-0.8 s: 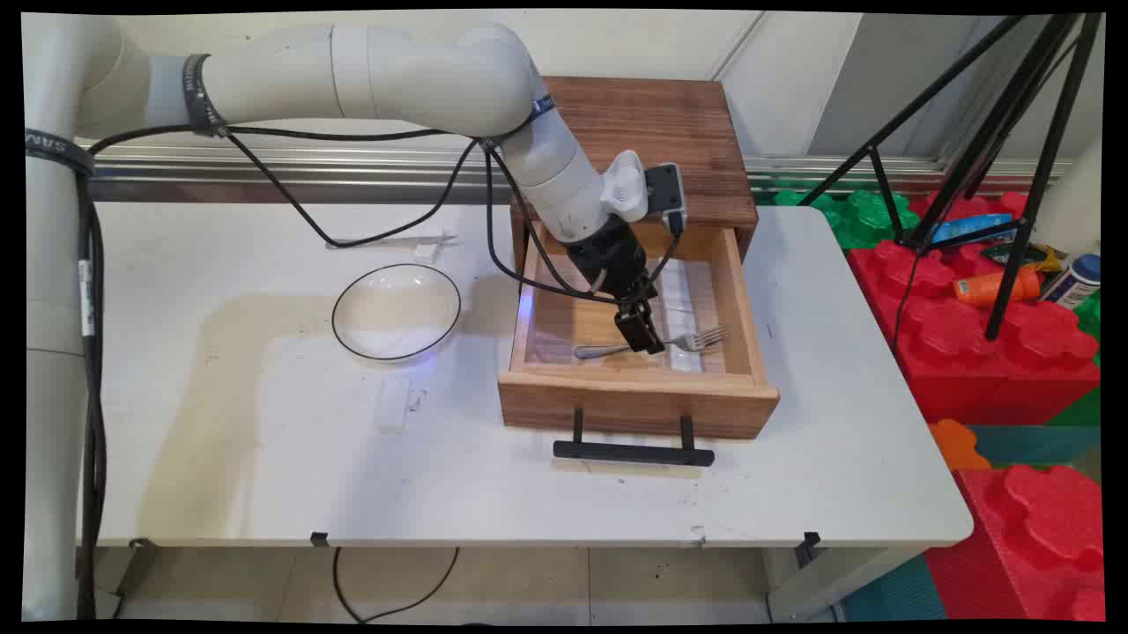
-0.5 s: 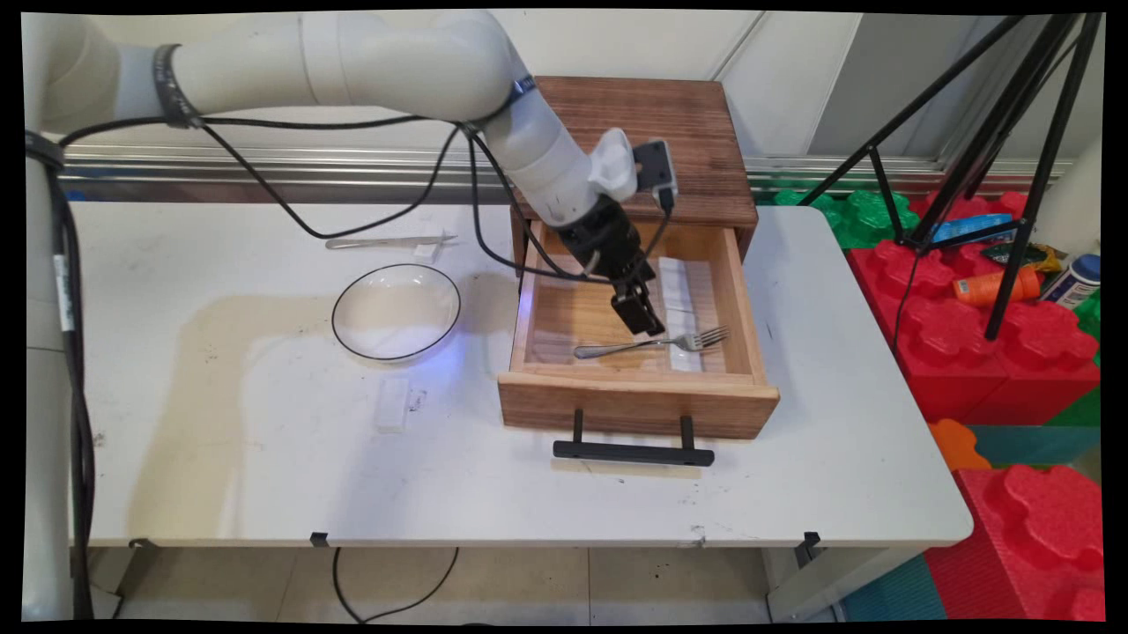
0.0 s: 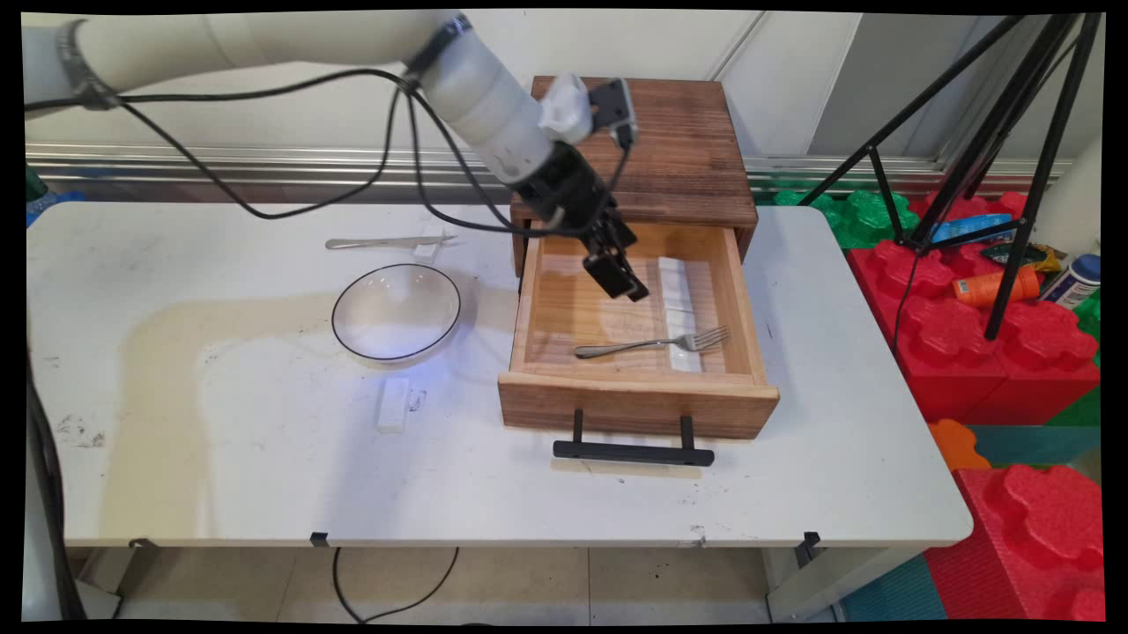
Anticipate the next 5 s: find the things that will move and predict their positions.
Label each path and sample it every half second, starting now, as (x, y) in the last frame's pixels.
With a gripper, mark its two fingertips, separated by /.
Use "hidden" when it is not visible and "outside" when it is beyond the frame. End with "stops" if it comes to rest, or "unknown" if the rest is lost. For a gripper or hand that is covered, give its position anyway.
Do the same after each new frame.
black robot gripper: (640, 296)/(633, 241) (575, 263)/(570, 207) (481, 241)/(481, 183) (412, 230)/(414, 173) (386, 213)/(389, 158) (386, 210)/(390, 161) (389, 222)/(395, 176) (391, 238)/(398, 196) (395, 245)/(401, 212) (398, 250)/(404, 229) (397, 247)/(402, 236)

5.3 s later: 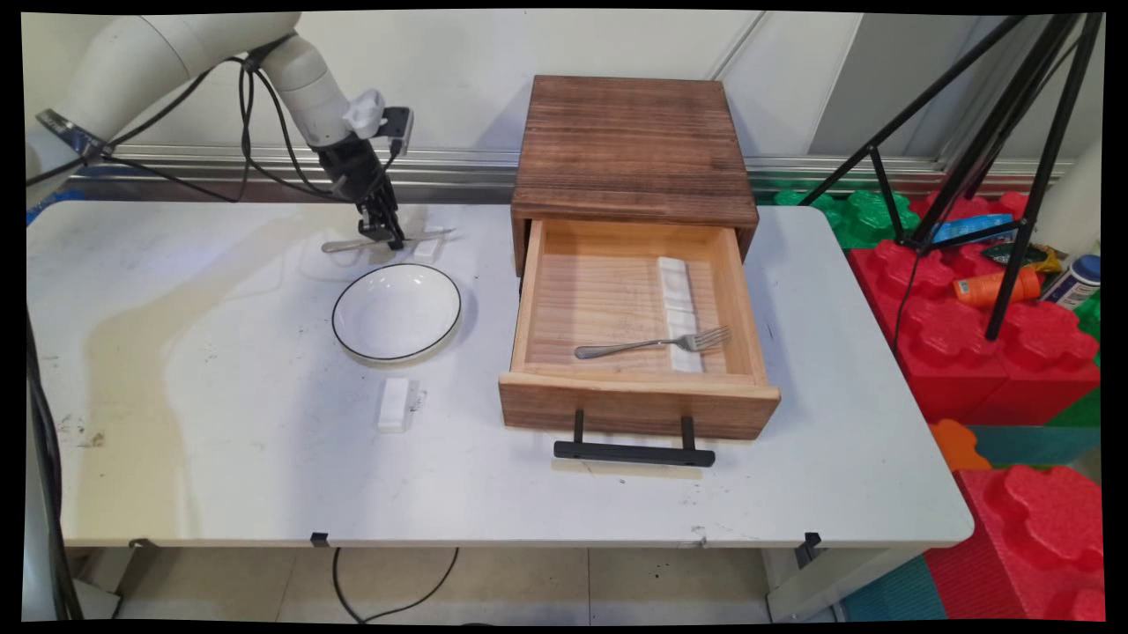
silver table knife: (388, 240) (385, 201) (423, 163) (470, 124) (548, 115) (599, 153) (629, 202) (642, 238) (646, 264) (642, 279) (638, 292)
black robot gripper: (397, 247)/(400, 236) (394, 208)/(396, 196) (432, 170)/(432, 157) (481, 132)/(480, 119) (557, 127)/(555, 111) (609, 163)/(607, 147) (637, 211)/(635, 196) (649, 247)/(647, 233) (653, 273)/(652, 259) (650, 287)/(648, 274) (647, 296)/(647, 284)

